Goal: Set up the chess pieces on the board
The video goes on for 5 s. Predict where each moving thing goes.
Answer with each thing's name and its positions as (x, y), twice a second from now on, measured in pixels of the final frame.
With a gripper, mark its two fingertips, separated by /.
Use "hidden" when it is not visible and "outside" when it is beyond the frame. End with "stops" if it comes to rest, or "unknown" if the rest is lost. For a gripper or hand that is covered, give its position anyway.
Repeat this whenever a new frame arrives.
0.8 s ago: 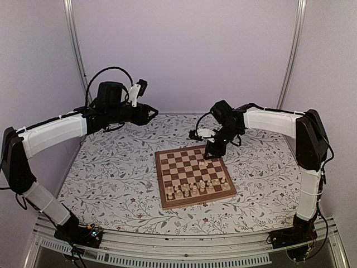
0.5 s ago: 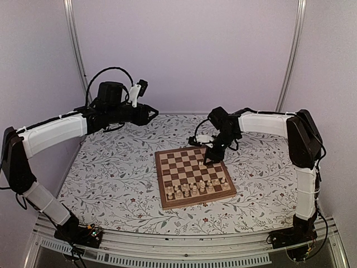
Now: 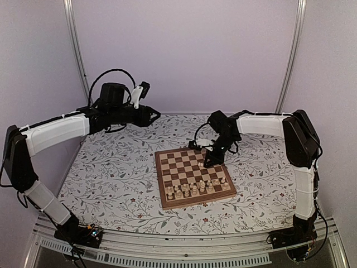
light wooden chess piece: (203, 164) (199, 145) (197, 150) (195, 155) (195, 152) (199, 130) (204, 122) (204, 123) (208, 135) (215, 161) (216, 170)
robot's left gripper: (153, 113)/(160, 115) (177, 133)/(181, 134) (189, 149)/(192, 150) (192, 154)/(195, 155) (194, 157)/(195, 157) (196, 129)/(197, 129) (202, 124)/(202, 124) (204, 126)/(204, 126) (201, 122)/(204, 123) (174, 123)/(180, 128) (168, 127)/(174, 133)
robot's right gripper: (206, 166)/(206, 164) (201, 147)/(202, 146) (197, 155)/(197, 153) (197, 156)/(197, 155) (199, 157)/(199, 153) (216, 122)/(215, 116) (211, 123)/(207, 119) (206, 124)/(205, 123) (210, 124)/(209, 122) (221, 173)/(220, 171) (222, 185)/(221, 183)

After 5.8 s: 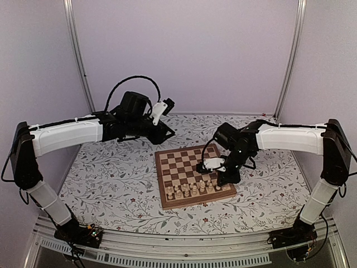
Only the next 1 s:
robot's right gripper: (219, 185)/(219, 183) (218, 186)/(218, 181) (223, 159)/(224, 148)

